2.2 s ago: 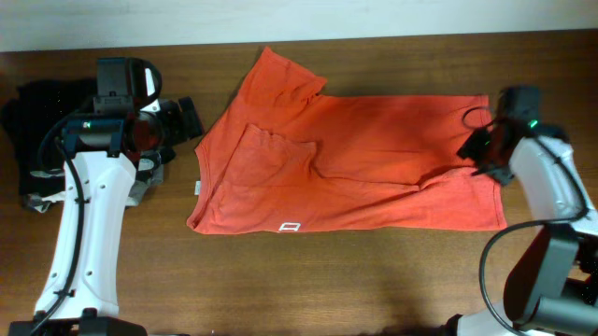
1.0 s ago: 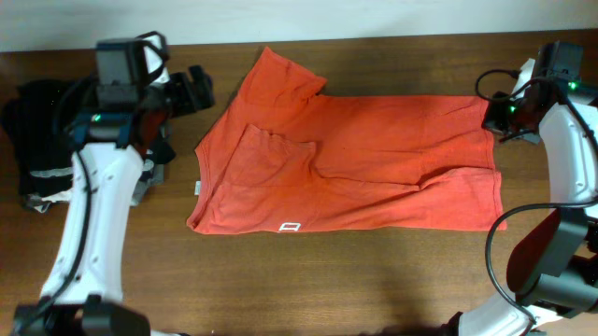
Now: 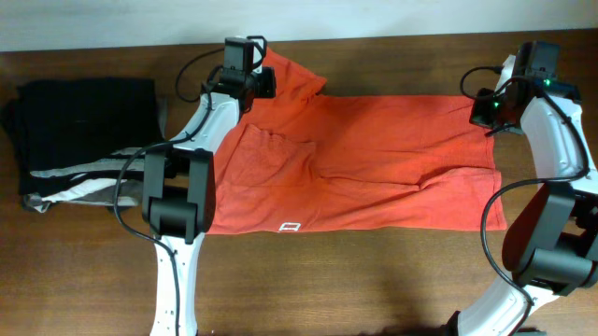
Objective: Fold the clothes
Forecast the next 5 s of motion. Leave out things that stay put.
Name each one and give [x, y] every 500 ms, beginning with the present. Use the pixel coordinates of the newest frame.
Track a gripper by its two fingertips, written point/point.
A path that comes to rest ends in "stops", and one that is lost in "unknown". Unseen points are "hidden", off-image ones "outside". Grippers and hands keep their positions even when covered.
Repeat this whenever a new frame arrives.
robot's left gripper: [266, 76]/[268, 76] [261, 82]/[263, 81] [247, 83]/[249, 82] [240, 83]/[244, 82] [224, 23]/[244, 22] [227, 38]/[255, 37] [226, 40]/[261, 39] [232, 36]/[266, 37] [235, 47]/[267, 50] [237, 64]/[266, 67] [246, 67]/[257, 69]
robot's right gripper: [481, 117]/[482, 117] [479, 121]/[479, 121] [478, 123]/[478, 123] [479, 125]/[479, 125] [470, 112]/[496, 119] [480, 91]/[506, 96] [480, 100]/[503, 105] [471, 102]/[492, 106] [472, 103]/[488, 106] [473, 105]/[486, 107] [475, 105]/[483, 107]

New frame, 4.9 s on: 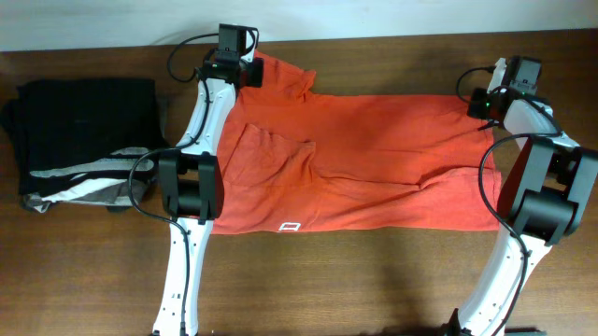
orange t-shirt: [338, 161] [338, 161] [338, 163] [339, 168] [340, 172] [340, 178] [339, 184] [338, 190] stops
robot's left gripper: [244, 67]/[259, 69] [252, 69]/[253, 69] [251, 71]/[251, 71] [245, 70]/[245, 70] [234, 90]/[234, 90] [222, 100]/[222, 100] [228, 109]/[228, 109] [225, 159]/[225, 159] [220, 182]/[220, 182] [212, 205]/[220, 205] [207, 176]/[221, 175]
robot's right gripper: [474, 105]/[484, 107] [478, 106]/[478, 106] [477, 106]/[478, 106] [480, 108]/[481, 108] [484, 119]/[484, 119] [500, 141]/[500, 141] [500, 163]/[501, 163] [502, 182]/[502, 183] [510, 195]/[511, 195] [503, 195]/[510, 198] [507, 160]/[527, 171]

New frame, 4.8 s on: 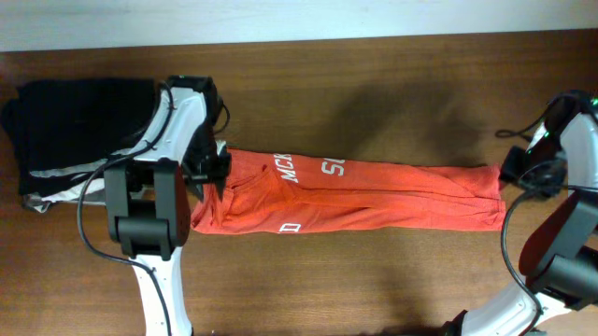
robot's left gripper: [205, 201]/[221, 200] [230, 159]/[230, 159] [243, 171]/[243, 171] [244, 167]/[244, 167] [245, 166]/[245, 166] stops
robot's right gripper: [500, 188]/[521, 198] [461, 152]/[462, 152] [358, 173]/[358, 173] [343, 181]/[343, 181] [341, 192]/[341, 192] [350, 218]/[350, 218] [342, 196]/[342, 196] [299, 196]/[300, 196] [306, 189]/[306, 189] [306, 188]/[306, 188] [300, 219]/[300, 219]

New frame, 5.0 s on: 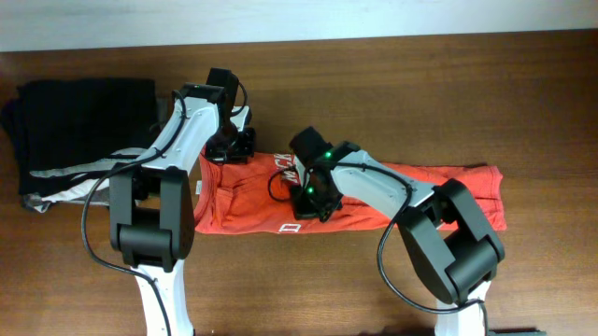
orange t-shirt: [340, 194] [340, 194] [340, 194] [340, 194] [340, 194] [340, 194] [340, 194] [345, 194] [367, 192] [380, 190] [360, 189]
robot's left gripper: [245, 162]/[246, 162] [244, 162]/[247, 162] [236, 165]/[253, 164] [233, 138]/[252, 137] [209, 145]/[234, 141] [207, 154]/[231, 150] [207, 152]/[232, 148] [207, 149]/[232, 145] [203, 145]/[227, 142] [193, 138]/[219, 134] [191, 132]/[217, 129]
robot's right gripper: [300, 219]/[300, 219] [331, 207]/[333, 207] [452, 180]/[480, 189] [487, 192]/[507, 201] [490, 203]/[509, 214] [485, 195]/[502, 205] [483, 197]/[495, 202] [485, 196]/[486, 196] [533, 187]/[534, 187] [534, 157]/[534, 158] [453, 149]/[453, 149]

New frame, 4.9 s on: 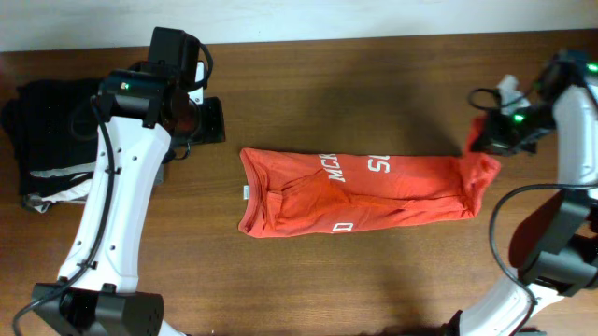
orange t-shirt: [363, 189] [349, 190] [340, 192] stops
robot's right gripper: [467, 148]/[468, 149] [406, 155]/[407, 155] [368, 178]/[368, 178] [350, 182]/[351, 182] [337, 190]/[358, 189] [370, 189]/[370, 189] [358, 208]/[359, 208] [339, 191]/[339, 191] [342, 165]/[342, 165] [338, 169]/[338, 169] [353, 153]/[370, 156]

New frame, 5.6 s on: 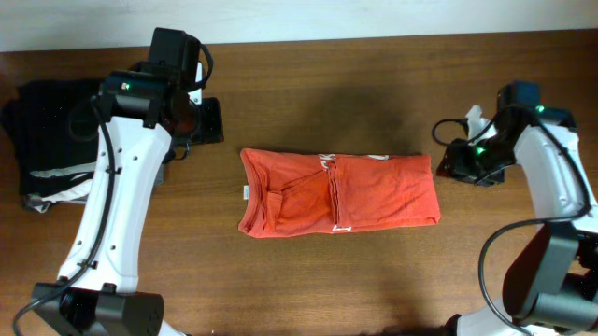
orange t-shirt: [338, 192] [338, 192] [341, 193] [384, 192] [402, 190] [386, 189] [376, 189] [370, 189] stops
robot's left gripper: [189, 133]/[215, 129] [190, 135]/[216, 132] [190, 136]/[216, 132] [190, 135]/[216, 132] [191, 135]/[216, 132] [191, 135]/[216, 132] [191, 134]/[216, 131] [191, 135]/[217, 131] [191, 135]/[217, 131] [234, 121]/[234, 121] [310, 162]/[310, 162]
robot's right gripper: [436, 173]/[454, 177] [418, 191]/[439, 194] [425, 197]/[426, 197] [481, 181]/[482, 182] [484, 156]/[485, 156] [418, 157]/[419, 157] [373, 169]/[375, 169] [358, 169]/[360, 169] [339, 173]/[360, 170] [386, 153]/[392, 153] [401, 146]/[401, 146]

